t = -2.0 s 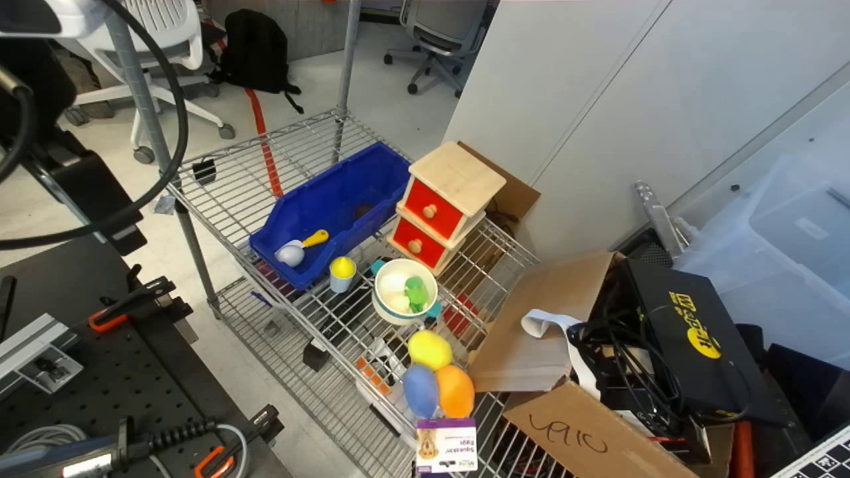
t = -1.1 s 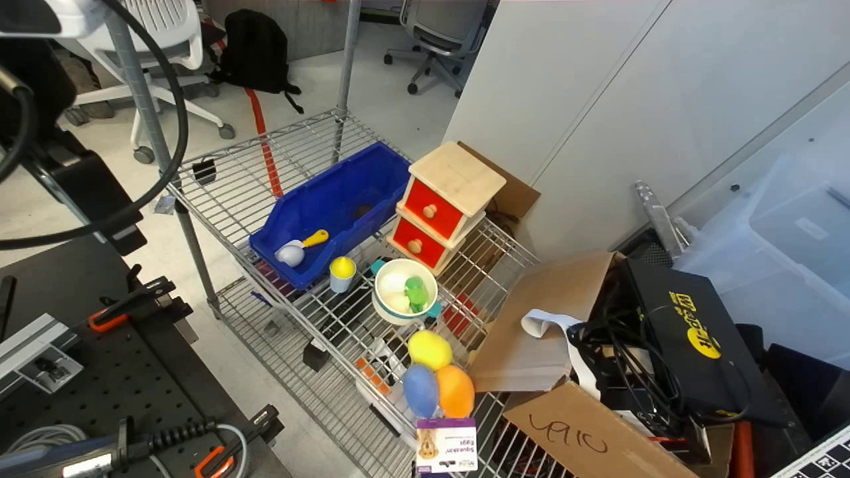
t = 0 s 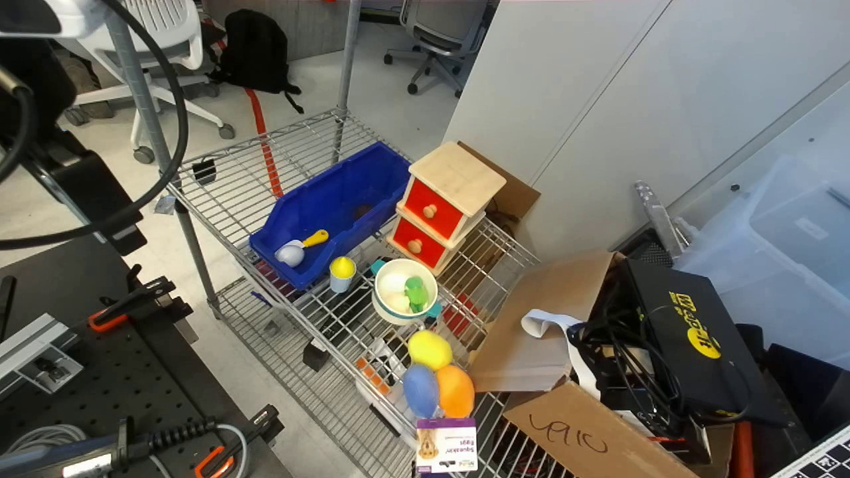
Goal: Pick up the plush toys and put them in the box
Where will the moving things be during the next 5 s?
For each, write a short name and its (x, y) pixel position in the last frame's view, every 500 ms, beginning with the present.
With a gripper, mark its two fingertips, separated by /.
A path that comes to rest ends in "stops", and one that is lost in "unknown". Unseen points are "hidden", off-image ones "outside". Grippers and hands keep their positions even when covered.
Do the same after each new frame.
gripper: (131, 245)/(77, 199) (134, 243)/(80, 197) (162, 252)/(114, 200) (229, 268)/(191, 209) (255, 289)/(221, 228) (285, 338)/(258, 265) (292, 344)/(267, 269) (294, 346)/(267, 272) (309, 342)/(289, 277) (315, 348)/(288, 291) (331, 337)/(289, 289)

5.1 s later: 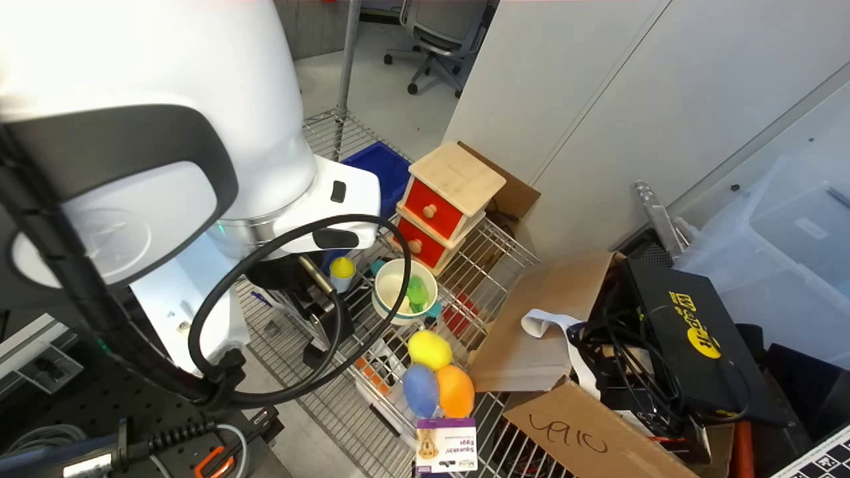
gripper: (331, 337)/(288, 289) (334, 347)/(291, 300) (344, 351)/(304, 305) (372, 358)/(336, 309) (394, 378)/(366, 321) (393, 380)/(365, 322) (396, 379)/(365, 324) (405, 363)/(372, 318) (422, 373)/(390, 329) (435, 374)/(402, 333) (442, 363)/(403, 328)

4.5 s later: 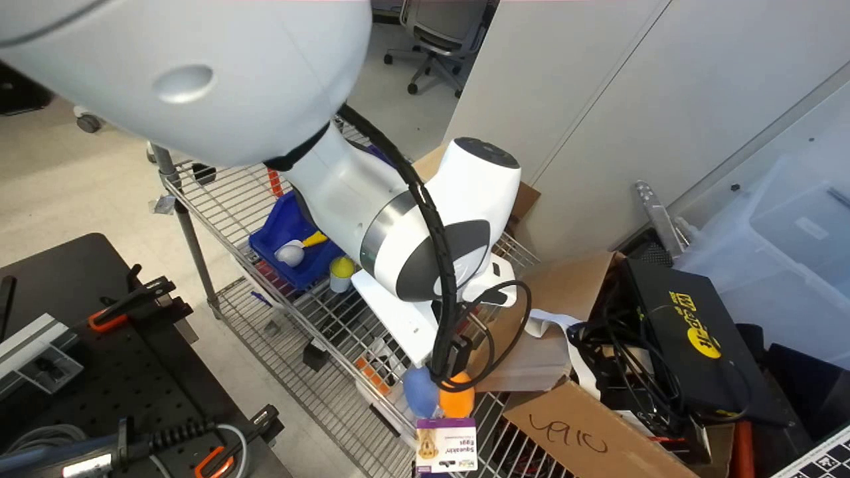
mesh pack of colorful plush eggs: (440, 397) (440, 397) (440, 397) (440, 397) (440, 397) (440, 397) (440, 397) (440, 397) (440, 397) (436, 396) (424, 384)
gripper: (434, 374)/(401, 333) (441, 363)/(403, 328) (452, 358)/(405, 335) (456, 373)/(407, 353) (460, 369)/(411, 353) (463, 361)/(415, 348) (469, 349)/(421, 340) (449, 352)/(419, 345) (436, 353)/(429, 352) (432, 352)/(430, 351) (429, 339)/(427, 338)

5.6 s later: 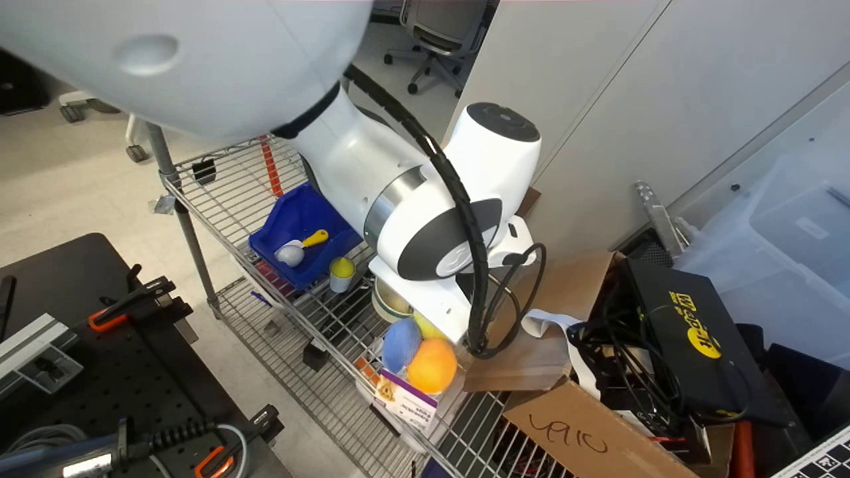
mesh pack of colorful plush eggs: (418, 360) (395, 333) (367, 296) (348, 263) (339, 250) (316, 240) (292, 237) (292, 248) stops
gripper: (435, 318)/(433, 316) (422, 288)/(420, 286) (392, 247)/(390, 245) (377, 216)/(375, 214) (368, 203)/(367, 201) (339, 192)/(337, 190) (320, 188)/(318, 186) (334, 196)/(325, 182) (347, 205)/(324, 168) (355, 215)/(330, 172) (362, 253)/(334, 205)

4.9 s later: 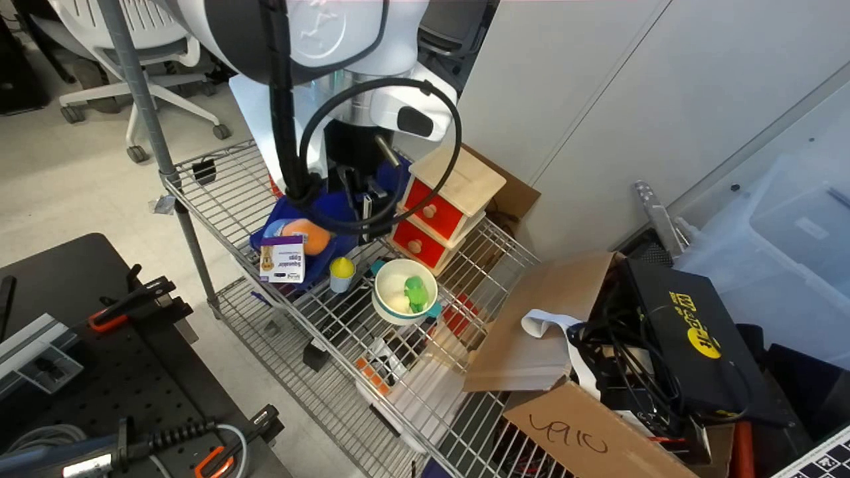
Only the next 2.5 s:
gripper: (363, 240)/(336, 194) (347, 283)/(317, 229) (352, 289)/(303, 245) (336, 287)/(283, 248) stops

